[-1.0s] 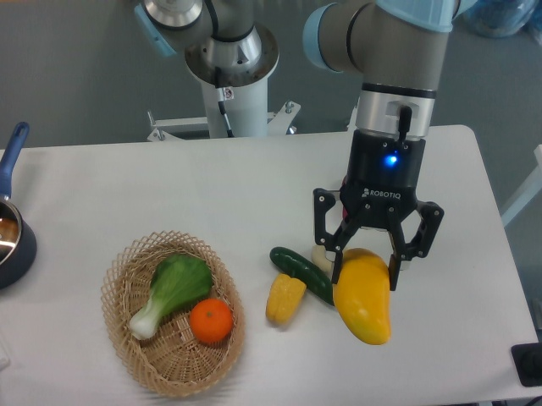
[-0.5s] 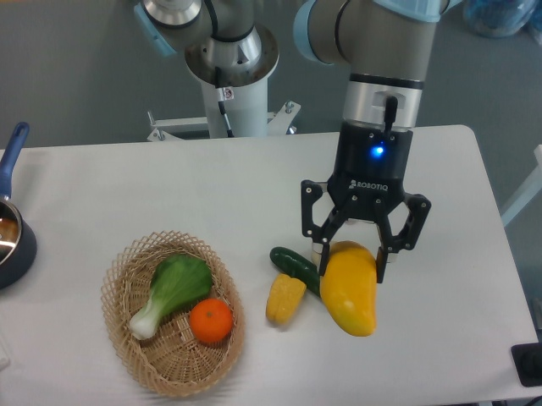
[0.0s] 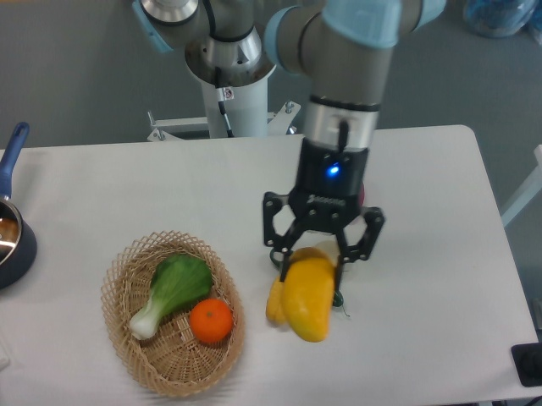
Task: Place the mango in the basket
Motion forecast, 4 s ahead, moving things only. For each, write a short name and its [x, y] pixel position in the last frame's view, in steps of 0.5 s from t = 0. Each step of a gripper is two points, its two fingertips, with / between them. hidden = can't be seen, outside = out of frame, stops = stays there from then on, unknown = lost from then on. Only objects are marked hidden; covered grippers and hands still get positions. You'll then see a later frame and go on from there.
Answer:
yellow mango: [307, 294] [222, 297] [198, 303] [174, 309] [163, 317] [167, 320] [170, 321] [172, 331] [172, 331]
gripper: [318, 283]/[291, 279] [231, 286]/[208, 281] [198, 308]/[176, 306] [163, 296]/[142, 292] [175, 310]/[154, 307] [178, 310]/[153, 308] [185, 310]/[146, 307] [197, 310]/[146, 307] [250, 312]/[192, 314]

